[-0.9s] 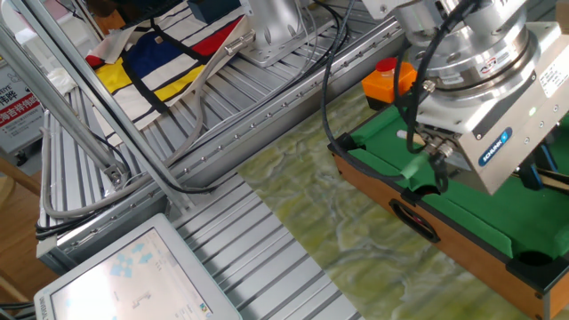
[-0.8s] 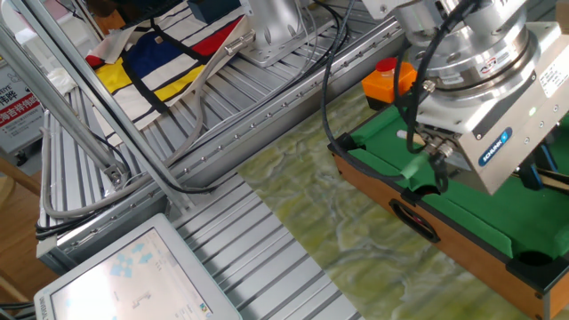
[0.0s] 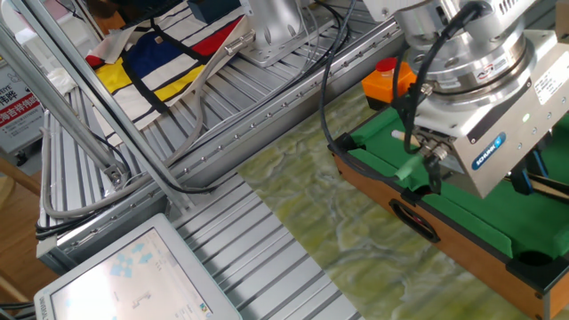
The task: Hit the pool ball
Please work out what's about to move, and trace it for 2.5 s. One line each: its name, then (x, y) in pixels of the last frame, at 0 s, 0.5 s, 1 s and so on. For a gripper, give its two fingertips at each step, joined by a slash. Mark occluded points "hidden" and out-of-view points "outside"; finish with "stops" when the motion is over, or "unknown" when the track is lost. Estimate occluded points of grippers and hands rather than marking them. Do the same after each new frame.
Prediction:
wooden pool cue with white tip: (502, 172) (494, 177) (487, 181) (483, 186) (479, 192) (487, 185)
Schunk gripper with blue-black fingers: (525, 193)/(541, 178) (516, 199)/(532, 184) (509, 204)/(525, 189) (504, 209)/(521, 194) (496, 219)/(520, 199) (485, 237)/(536, 196)

